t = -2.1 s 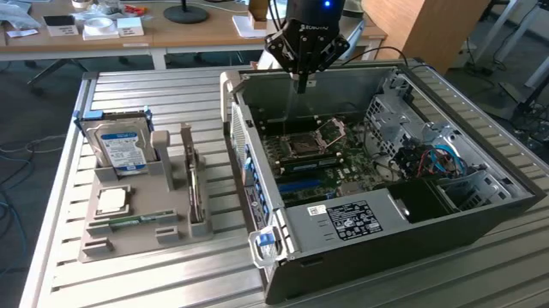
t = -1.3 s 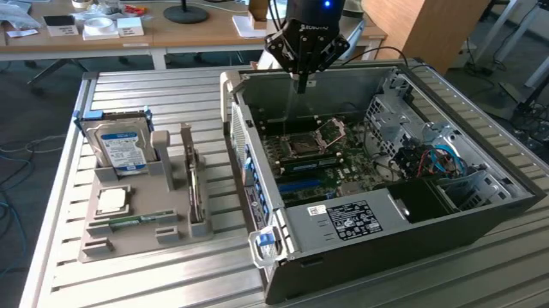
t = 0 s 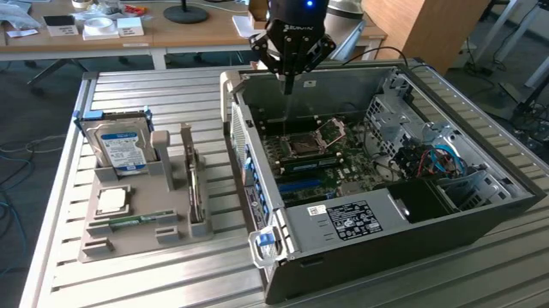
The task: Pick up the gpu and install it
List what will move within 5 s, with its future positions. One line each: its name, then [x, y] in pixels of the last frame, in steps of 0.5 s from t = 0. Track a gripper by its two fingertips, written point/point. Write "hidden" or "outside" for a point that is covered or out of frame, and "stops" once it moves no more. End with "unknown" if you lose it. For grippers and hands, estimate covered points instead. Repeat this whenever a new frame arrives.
gripper: [285, 91]/[284, 91] [281, 91]/[281, 91] [280, 91]/[279, 91] [279, 91]/[278, 91] [278, 91]/[277, 91] [274, 92]/[274, 92] [269, 92]/[269, 92] [264, 93]/[264, 93] [257, 93]/[257, 93] [251, 94]/[251, 94] [245, 94]/[244, 94]

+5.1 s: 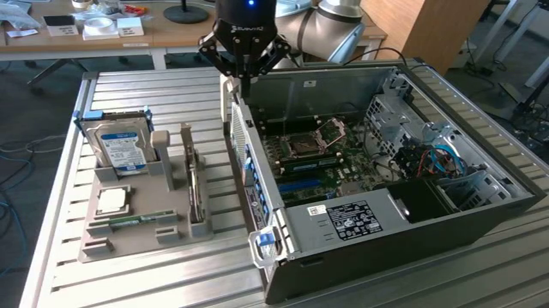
gripper: [243, 94]/[243, 94] [237, 95]/[237, 95] [231, 95]/[230, 95] [228, 96]/[228, 96] [228, 96]/[228, 96] [224, 96]/[223, 96] [219, 97]/[219, 97] [219, 97]/[219, 97] [214, 97]/[214, 97] [204, 99]/[204, 99] [194, 100]/[194, 100]

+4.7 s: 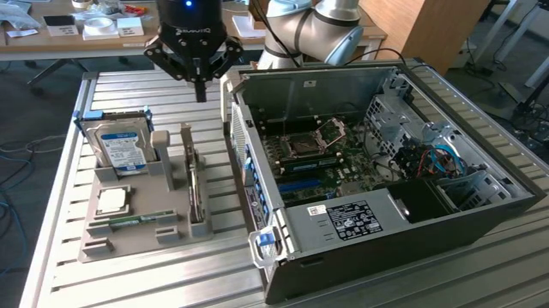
gripper: [200, 99]/[200, 99] [192, 100]/[191, 100] [190, 100]/[189, 100] [186, 101]/[186, 101] [186, 105]/[186, 105] [186, 110]/[186, 110] [186, 115]/[185, 115] [181, 117]/[181, 117] [179, 120]/[179, 120] stops

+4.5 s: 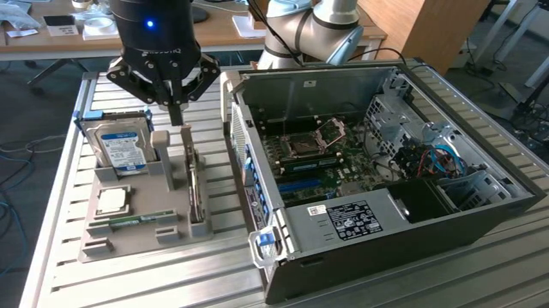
gripper: [178, 122]/[178, 122] [178, 122]/[178, 122] [178, 122]/[178, 122] [180, 122]/[176, 122] [187, 122]/[169, 123] [192, 121]/[164, 123] [192, 124]/[165, 126] [193, 128]/[166, 130] [193, 132]/[167, 134] [194, 135]/[168, 138] [194, 138]/[168, 140]

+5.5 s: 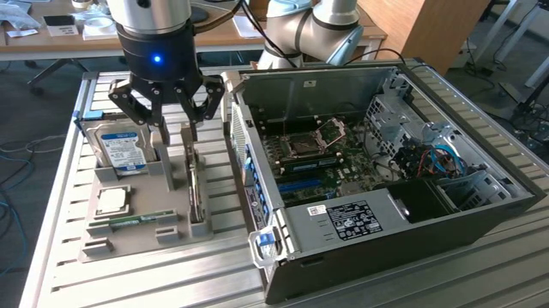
gripper: [194, 138]/[168, 140] [195, 141]/[169, 143] [195, 143]/[169, 145] [195, 144]/[170, 146] [196, 148]/[171, 150] [196, 151]/[171, 153] [196, 152]/[172, 155] [196, 152]/[172, 155] [197, 154]/[172, 157] [197, 157]/[173, 159] [197, 160]/[174, 163]

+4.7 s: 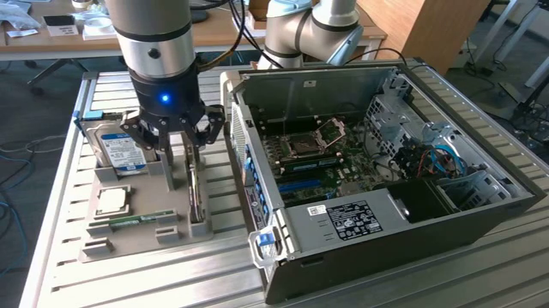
gripper: [197, 158]/[173, 161] [198, 161]/[174, 164] [198, 165]/[175, 167] [198, 166]/[175, 168] [199, 166]/[175, 168] [199, 166]/[176, 168] [200, 166]/[177, 168] [200, 166]/[177, 168] [200, 167]/[177, 170] [201, 170]/[178, 172] [201, 171]/[179, 174]

